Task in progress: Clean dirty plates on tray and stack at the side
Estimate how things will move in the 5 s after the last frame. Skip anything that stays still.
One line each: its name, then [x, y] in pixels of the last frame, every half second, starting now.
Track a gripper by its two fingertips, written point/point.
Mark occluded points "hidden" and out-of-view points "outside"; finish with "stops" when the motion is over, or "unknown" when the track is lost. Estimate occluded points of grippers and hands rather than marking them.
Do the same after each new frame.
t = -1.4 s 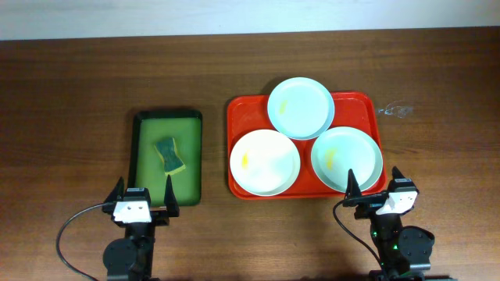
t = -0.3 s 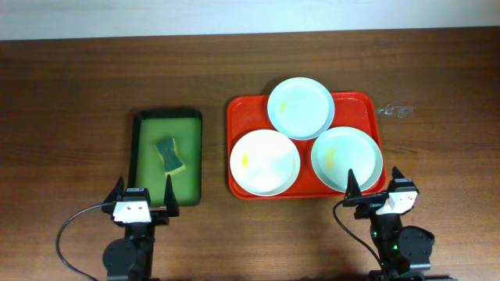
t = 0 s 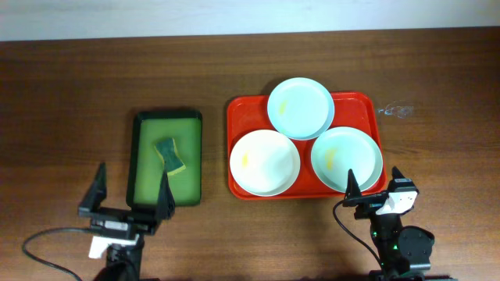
green and yellow sponge: [170, 156] [169, 157] [168, 159] [168, 160] [166, 162] [155, 148] [183, 143] hidden hidden [265, 161] [265, 161]
robot's left gripper: [103, 165]/[160, 171] [131, 124]/[171, 117] [157, 157]/[177, 146] [155, 164]/[175, 155] [163, 174]/[173, 169] [157, 156]/[157, 156] [160, 154]/[160, 154] [263, 161]/[263, 161] [250, 146]/[286, 151] [160, 106]/[200, 94] [160, 106]/[200, 95]
robot's right gripper: [351, 170]/[392, 168] [351, 170]/[391, 168] [351, 170]/[391, 168] [351, 170]/[392, 168] [351, 170]/[391, 168] [351, 170]/[391, 168] [351, 170]/[392, 168] [351, 170]/[391, 168] [351, 170]/[392, 168] [368, 194]/[404, 163] [295, 130]/[324, 132]

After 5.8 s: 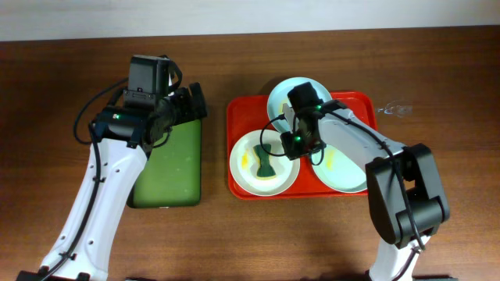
green and yellow sponge: [265, 161] [265, 161] [265, 161] [264, 158] [260, 152] [255, 150] [233, 156] [179, 120] [155, 121] stops
white plate: [265, 162] [265, 162] [264, 162] [264, 162] [263, 162] [263, 162] [263, 159] [266, 142] [282, 120] [288, 113] [333, 113]
robot's left gripper: [162, 108]/[201, 97] [190, 117]/[220, 112] [232, 154]/[246, 154] [260, 167]/[269, 167] [235, 161]/[235, 161] [263, 153]/[263, 153] [230, 162]/[230, 162] [169, 110]/[169, 110] [149, 117]/[149, 117] stops
robot's right gripper: [287, 154]/[297, 150] [294, 155]/[295, 155] [293, 155]/[293, 155] [293, 155]/[293, 155] [293, 155]/[293, 155] [291, 154]/[292, 154] [291, 156]/[291, 156] [297, 125]/[297, 125] [293, 102]/[293, 102] [288, 109]/[288, 109] [431, 109]/[431, 109]

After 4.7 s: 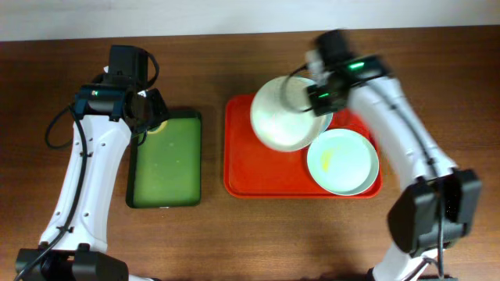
green and yellow sponge: [156, 123] [156, 123] [157, 122] [163, 121] [171, 121] [172, 121] [174, 126] [172, 149] [172, 136] [240, 130] [243, 137]
white plate: [288, 114] [363, 113] [409, 113] stops
light blue plate: [299, 108] [299, 108] [299, 108] [299, 108] [298, 110] [281, 127] [267, 141] [267, 142] [267, 142] [263, 141] [262, 140]
robot's left gripper: [151, 118]/[151, 118] [151, 118]/[151, 118] [151, 117]/[151, 117] [157, 115]/[157, 115] [166, 116]/[166, 116] [167, 116]/[167, 116] [170, 121]/[170, 121] [171, 146]/[171, 146] [170, 131]/[170, 131] [239, 125]/[239, 125] [254, 144]/[254, 144]
robot's right gripper: [325, 103]/[325, 103] [444, 122]/[444, 122] [419, 107]/[438, 122] [320, 105]/[349, 109] [319, 120]/[336, 126] [309, 122]/[309, 122] [297, 138]/[298, 137] [295, 138]/[298, 137] [293, 136]/[297, 135] [292, 135]/[292, 135] [291, 135]/[291, 135]

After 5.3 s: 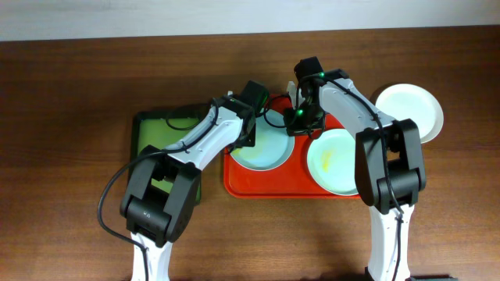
green and yellow sponge: [245, 141] [248, 144] [230, 129] [177, 121] [151, 123] stops
light blue plate: [261, 140] [261, 140] [270, 134] [289, 108] [300, 104] [390, 108] [412, 110] stops
pale green plate: [343, 162] [343, 162] [343, 162] [343, 162] [343, 162] [343, 162] [343, 162] [343, 162] [325, 162] [305, 162] [302, 150]
robot's left gripper: [233, 140]/[233, 140] [258, 144]/[258, 144] [227, 131]/[227, 131] [163, 114]/[163, 114] [144, 117]/[144, 117] stops
robot's right gripper: [291, 134]/[291, 134] [291, 134]/[291, 134] [292, 133]/[292, 133] [313, 89]/[313, 89] [310, 95]/[310, 95] [443, 125]/[443, 125] [376, 114]/[392, 117] [349, 141]/[370, 135] [324, 146]/[342, 142] [328, 167]/[346, 168] [334, 158]/[334, 158]

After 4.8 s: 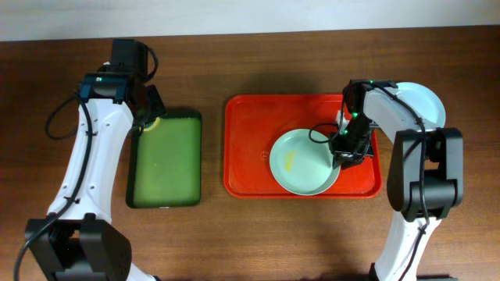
green and yellow sponge: [151, 122] [155, 129] [162, 133] [168, 137] [199, 141] [248, 144] [262, 142] [252, 138] [242, 138] [187, 140] [179, 162]
pale green plate: [305, 162] [298, 132] [293, 134] [288, 135] [281, 139] [272, 144] [268, 146] [266, 146] [264, 145] [264, 145] [278, 142]
robot's left gripper: [144, 115]/[144, 115] [151, 124]/[151, 124] [164, 154]/[164, 154] [170, 159]/[170, 159] [207, 134]/[207, 134] [264, 137]/[264, 137] [250, 151]/[250, 151] [272, 151]/[272, 151] [233, 139]/[233, 139] [184, 136]/[184, 136] [171, 163]/[180, 159]
robot's right gripper: [334, 167]/[340, 168] [328, 133]/[331, 133] [327, 138]/[330, 139] [317, 137]/[318, 137] [304, 139]/[304, 138] [297, 141]/[297, 141] [297, 142]/[297, 142] [297, 142]/[297, 142] [295, 143]/[295, 143] [294, 141]/[295, 141] [310, 135]/[310, 135]

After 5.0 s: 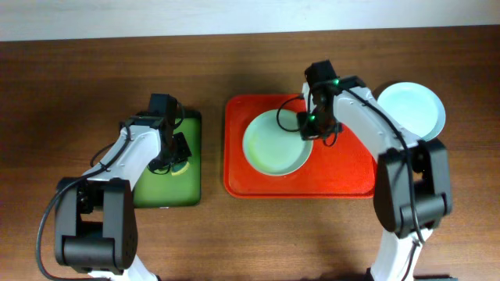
pale green plate: [278, 142] [304, 111] [381, 101] [420, 106] [411, 112] stops
robot's left gripper: [171, 163]/[180, 159] [149, 139]/[185, 124] [149, 139]/[185, 124] [149, 139]/[185, 124] [150, 139]/[185, 124] [149, 139]/[185, 124] [149, 138]/[185, 123] [149, 138]/[185, 123] [149, 139]/[185, 124] [146, 147]/[186, 149] [130, 180]/[172, 181]
robot's right gripper: [310, 135]/[310, 135] [328, 94]/[328, 94] [378, 105]/[379, 105] [447, 116]/[449, 117] [411, 112]/[443, 133] [338, 167]/[374, 168] [337, 182]/[377, 169] [342, 173]/[381, 166] stops

